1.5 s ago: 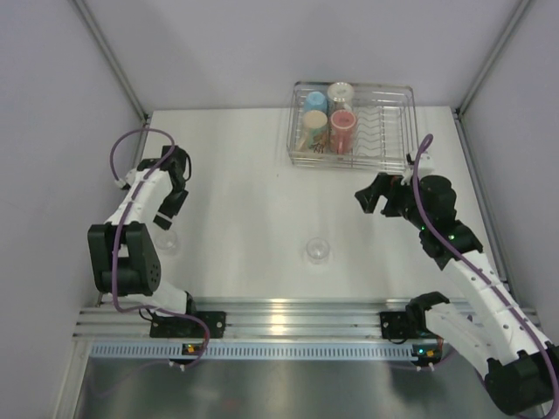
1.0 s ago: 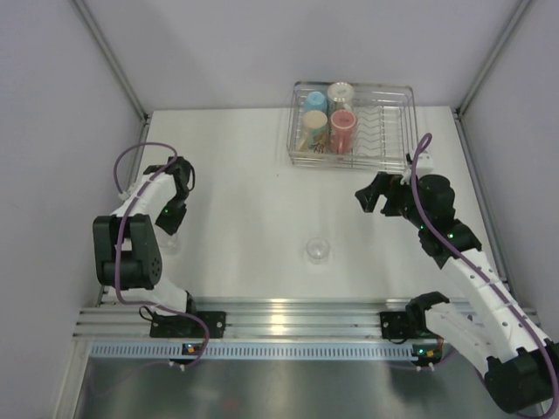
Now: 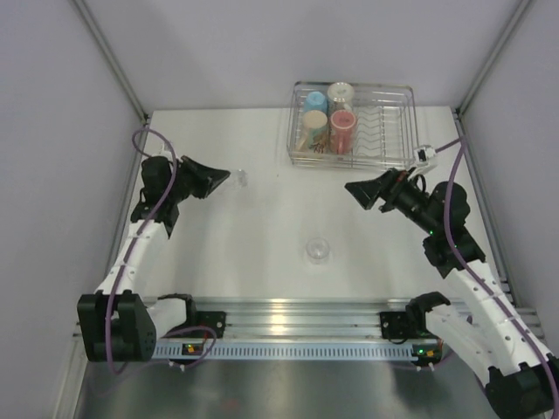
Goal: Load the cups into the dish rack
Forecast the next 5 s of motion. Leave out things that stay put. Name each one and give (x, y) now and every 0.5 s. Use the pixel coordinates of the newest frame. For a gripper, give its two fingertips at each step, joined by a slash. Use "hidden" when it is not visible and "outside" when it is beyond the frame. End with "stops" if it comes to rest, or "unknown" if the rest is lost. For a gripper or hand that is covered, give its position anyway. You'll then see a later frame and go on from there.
clear plastic cup: (235, 179) (257, 175) (279, 172) (302, 169) (306, 171) (322, 163) (374, 132) hidden hidden hidden hidden
robot's left gripper: (228, 173)/(228, 173) (268, 152)/(268, 152) (297, 165)/(297, 165) (294, 160)/(294, 160) (298, 162)/(298, 162) (305, 166)/(298, 162) (305, 184)/(306, 179) (254, 170)/(279, 172) (234, 193)/(262, 199) (232, 198)/(260, 205) (229, 198)/(258, 205)
robot's right gripper: (347, 183)/(366, 181) (337, 177)/(348, 172) (315, 169)/(327, 158) (312, 167)/(325, 157) (308, 166)/(314, 161) (323, 163)/(330, 161) (368, 123)/(382, 126) (389, 105)/(404, 109) (396, 100)/(411, 103) (392, 110)/(405, 113) (391, 121)/(403, 124)

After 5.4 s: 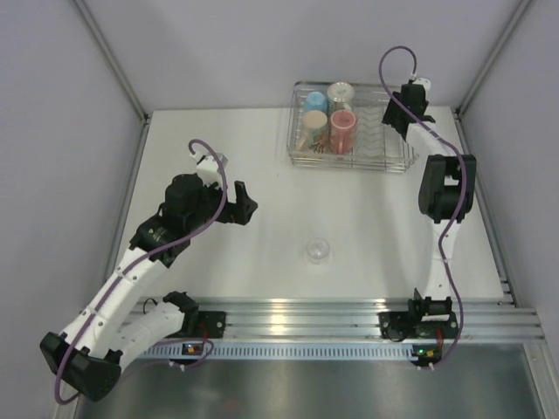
clear plastic cup: (318, 251) (318, 251) (318, 251) (318, 251) (318, 251) (326, 238) (335, 209) (337, 183) (335, 185) (337, 183) hidden
robot's left gripper: (227, 198)/(256, 204) (238, 202)/(263, 209) (293, 215)/(313, 231) (317, 238)/(333, 251) (326, 252)/(334, 258) (334, 247)/(334, 247) (323, 196)/(323, 196) (326, 176)/(326, 176) (325, 180)/(325, 180) (324, 184)/(322, 181) (322, 201)/(316, 193)
robot's right gripper: (389, 120)/(405, 124) (389, 102)/(411, 108) (372, 153)/(389, 161) (378, 181)/(393, 186) (381, 185)/(397, 191) (381, 186)/(396, 192) (368, 191)/(380, 192) (353, 197)/(360, 189) (341, 187)/(351, 175) (336, 185)/(342, 179) (350, 173)/(360, 171)

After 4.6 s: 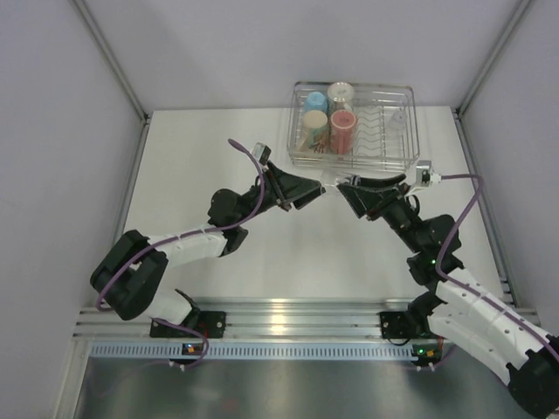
clear plastic cup: (338, 182) hidden hidden hidden hidden hidden hidden (399, 140) (399, 140) hidden (399, 140)
robot's left gripper: (325, 188)/(320, 182) (321, 204)/(315, 197) (274, 175)/(295, 185) (250, 202)/(277, 213) (248, 201)/(275, 214) (248, 202)/(275, 214) (248, 202)/(275, 214) (248, 202)/(275, 214) (251, 202)/(278, 213) (264, 196)/(289, 206) (267, 194)/(289, 202)
robot's right gripper: (341, 182)/(347, 177) (359, 162)/(371, 161) (381, 121)/(399, 122) (399, 111)/(416, 113) (391, 132)/(406, 134) (389, 136)/(404, 137) (391, 138)/(405, 140) (388, 134)/(410, 137) (384, 124)/(414, 129) (332, 179)/(362, 178) (353, 203)/(379, 201)

